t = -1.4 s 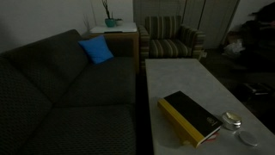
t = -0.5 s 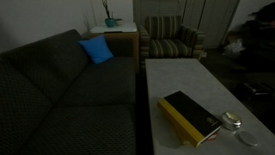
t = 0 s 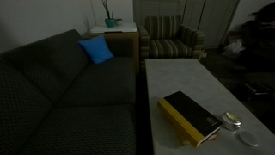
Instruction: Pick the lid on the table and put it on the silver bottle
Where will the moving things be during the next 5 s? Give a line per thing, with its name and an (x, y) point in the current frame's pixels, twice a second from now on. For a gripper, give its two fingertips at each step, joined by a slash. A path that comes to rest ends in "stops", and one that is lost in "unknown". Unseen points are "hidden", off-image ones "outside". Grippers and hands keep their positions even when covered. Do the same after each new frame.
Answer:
gripper: outside outside outside outside outside outside outside outside/(262, 14) (270, 14)/(258, 17) (251, 64)/(245, 70) (257, 102)/(257, 109)

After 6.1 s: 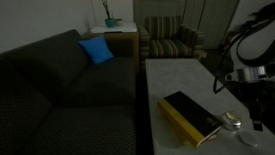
round silver lid: (248, 138) (248, 138) (248, 138) (245, 136) (239, 130) (245, 134) (249, 136) stops
small silver jar: (231, 121) (231, 121) (231, 121) (230, 120) (225, 115) stops
gripper: (258, 120)/(259, 129) (261, 138)/(261, 147) (253, 135)/(249, 143) (245, 132)/(232, 136) (238, 126)/(223, 128) (241, 129)/(227, 132) (249, 131)/(236, 137) (258, 130)/(246, 138) (265, 129)/(256, 139) (257, 129)/(252, 140) (255, 131)/(251, 142)

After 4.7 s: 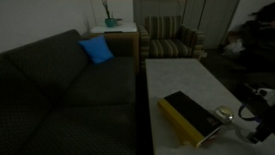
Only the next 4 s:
gripper: (257, 130)/(252, 141) (250, 130)/(247, 141) (245, 128)/(241, 137) (245, 128)/(239, 136) (245, 128)/(239, 136) (245, 128)/(238, 135) (245, 128)/(236, 135) (245, 128)/(232, 134) (248, 130)/(232, 134)

